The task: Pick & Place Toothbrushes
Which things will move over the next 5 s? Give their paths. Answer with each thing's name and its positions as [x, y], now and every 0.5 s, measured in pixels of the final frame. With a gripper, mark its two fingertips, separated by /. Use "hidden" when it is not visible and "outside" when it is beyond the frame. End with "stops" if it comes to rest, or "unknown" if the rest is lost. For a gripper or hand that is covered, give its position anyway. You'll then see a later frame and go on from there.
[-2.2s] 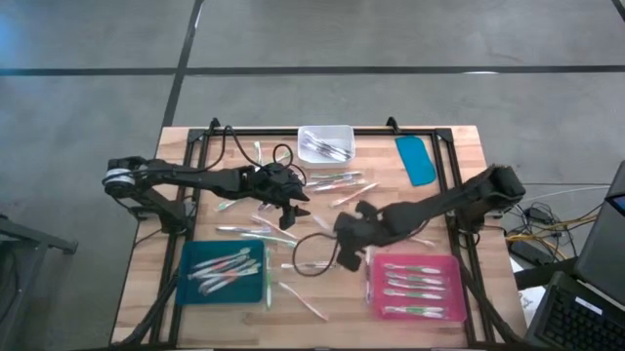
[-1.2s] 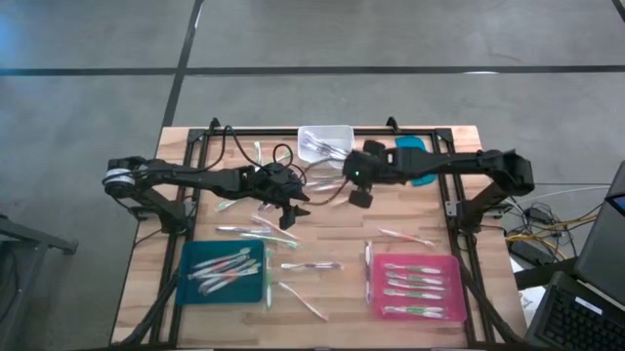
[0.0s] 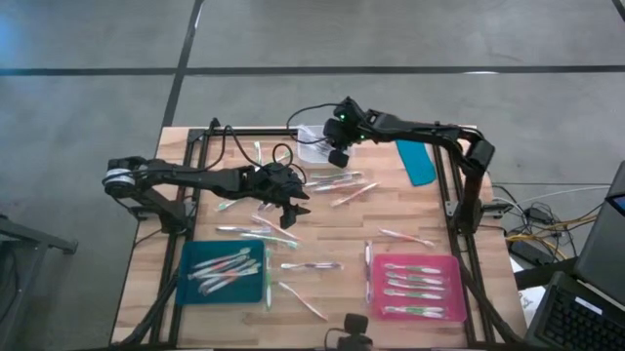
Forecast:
robot's right gripper: [326, 143]/[326, 142] [325, 148]/[325, 147] [328, 149]/[329, 148] [328, 151]/[330, 145] [325, 140]/[328, 131] [328, 136]/[330, 130] [345, 141]/[345, 140] [347, 136]/[347, 136] [346, 140]/[346, 140] [345, 147]/[345, 147] [343, 147]/[343, 146]

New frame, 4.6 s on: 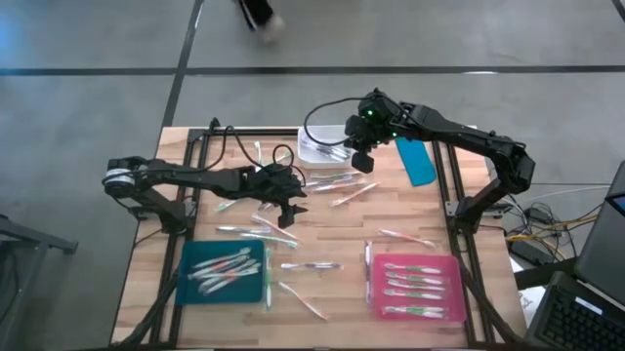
robot's left gripper: [306, 197]/[307, 210] [306, 197]/[307, 210] [306, 197]/[307, 210] [306, 197]/[307, 210] [306, 197]/[307, 210] [306, 197]/[307, 210] [306, 197]/[307, 210] [306, 197]/[307, 210] [306, 196]/[307, 210] [298, 192]/[303, 204] [285, 191]/[293, 201]
robot's right gripper: [345, 147]/[345, 147] [343, 147]/[343, 146] [341, 150]/[341, 150] [343, 153]/[343, 153] [343, 153]/[343, 153] [356, 151]/[356, 151] [373, 164]/[373, 164] [371, 185]/[371, 185] [365, 193]/[365, 193] [360, 188]/[360, 188] [359, 188]/[359, 187]

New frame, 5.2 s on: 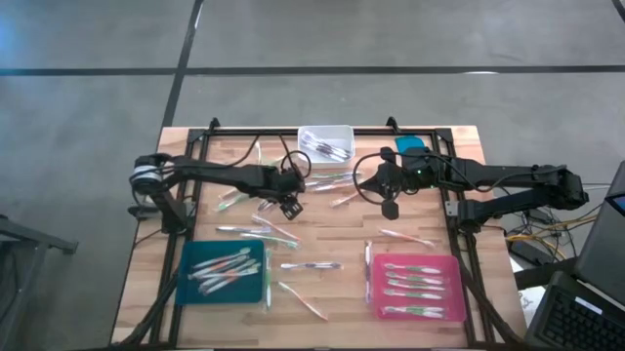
orange wrapped toothbrush: [272, 190] [272, 190] [272, 190] [268, 187] [258, 195] [233, 239] [217, 269] stops
robot's left gripper: [283, 190]/[291, 200] [279, 195]/[287, 205] [280, 197]/[284, 201] [281, 191]/[282, 192] [276, 198]/[276, 200] [245, 247]/[246, 249] [224, 268]/[224, 270] [222, 268]/[222, 271] [221, 263]/[222, 272] [236, 257]/[238, 266] [264, 221]/[268, 230]
robot's right gripper: [359, 187]/[359, 187] [359, 187]/[359, 187] [359, 188]/[359, 187] [359, 189]/[359, 188] [361, 186]/[361, 186] [362, 187]/[362, 187] [357, 186]/[357, 186] [346, 188]/[346, 188] [346, 188]/[346, 188] [346, 188]/[346, 188] [357, 192]/[357, 192]

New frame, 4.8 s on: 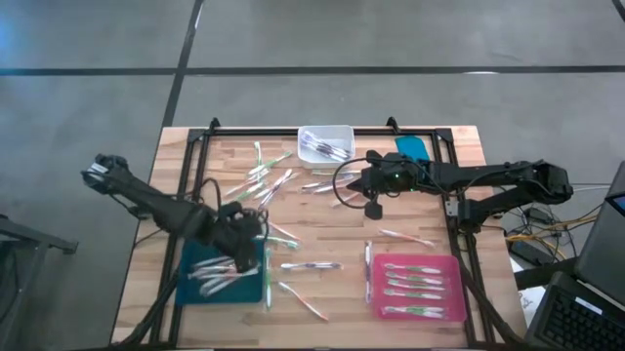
green wrapped toothbrush: [270, 239] [270, 239] [270, 239] [270, 239] [270, 239] [270, 239] [270, 238] [281, 228] [299, 213] [311, 200] [313, 196]
robot's left gripper: [256, 234]/[259, 243] [276, 211]/[280, 219] [285, 213]/[287, 222] [283, 227]/[283, 236] [283, 234]/[283, 243] [280, 235]/[280, 243] [280, 241]/[280, 242] [293, 236]/[293, 237] [318, 209]/[319, 211] [317, 198]/[317, 199] [318, 190]/[318, 191]
robot's right gripper: [347, 188]/[347, 188] [359, 192]/[359, 191] [358, 209]/[358, 209] [357, 212]/[357, 212] [357, 212]/[357, 212] [357, 212]/[357, 212] [357, 211]/[357, 211] [357, 210]/[357, 210] [354, 206]/[354, 206] [338, 205]/[338, 200] [321, 210]/[321, 195]

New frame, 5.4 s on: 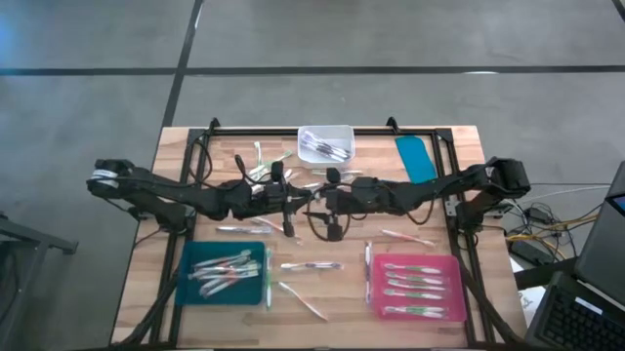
green wrapped toothbrush: [312, 195] [315, 196] [317, 197] [333, 201] [372, 216] [402, 244] [413, 272] [410, 284] [410, 292] stops
robot's left gripper: [318, 192]/[319, 193] [317, 193]/[318, 194] [317, 193]/[318, 201] [301, 189]/[305, 206] [293, 182]/[299, 197] [292, 183]/[299, 197] [292, 183]/[300, 197] [291, 184]/[299, 198] [291, 184]/[299, 197] [291, 186]/[299, 199] [289, 188]/[297, 202]
robot's right gripper: [303, 212]/[303, 199] [309, 207]/[309, 204] [309, 205]/[309, 204] [321, 207]/[321, 206] [373, 220]/[373, 219] [406, 260]/[406, 259] [424, 285]/[424, 285] [426, 292]/[426, 291] [427, 294]/[427, 290] [433, 289]/[433, 278] [386, 226]/[389, 214]

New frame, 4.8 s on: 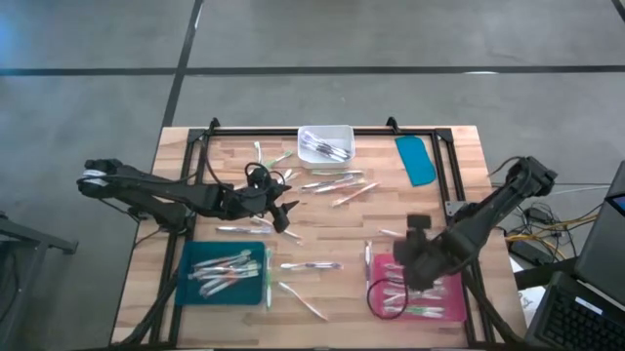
purple wrapped toothbrush: [275, 189] [275, 189] [275, 189] [275, 189] [275, 189] [275, 189] [275, 189] [275, 188] [277, 181] [300, 170] [323, 176]
robot's left gripper: [291, 187]/[298, 200] [283, 193]/[290, 206] [267, 185]/[276, 195] [269, 182]/[277, 192] [274, 180]/[283, 189] [272, 182]/[280, 191] [274, 184]/[278, 189] [276, 184]/[278, 186] [279, 181]/[279, 181] [299, 168]/[299, 168] [325, 176]/[325, 176]
robot's right gripper: [404, 257]/[404, 245] [362, 204]/[365, 195] [350, 188]/[352, 181] [350, 187]/[353, 180] [350, 189]/[354, 179] [351, 189]/[354, 179] [351, 187]/[354, 181] [352, 185]/[353, 183] [352, 186]/[353, 182] [348, 192]/[349, 186] [342, 196]/[344, 186]

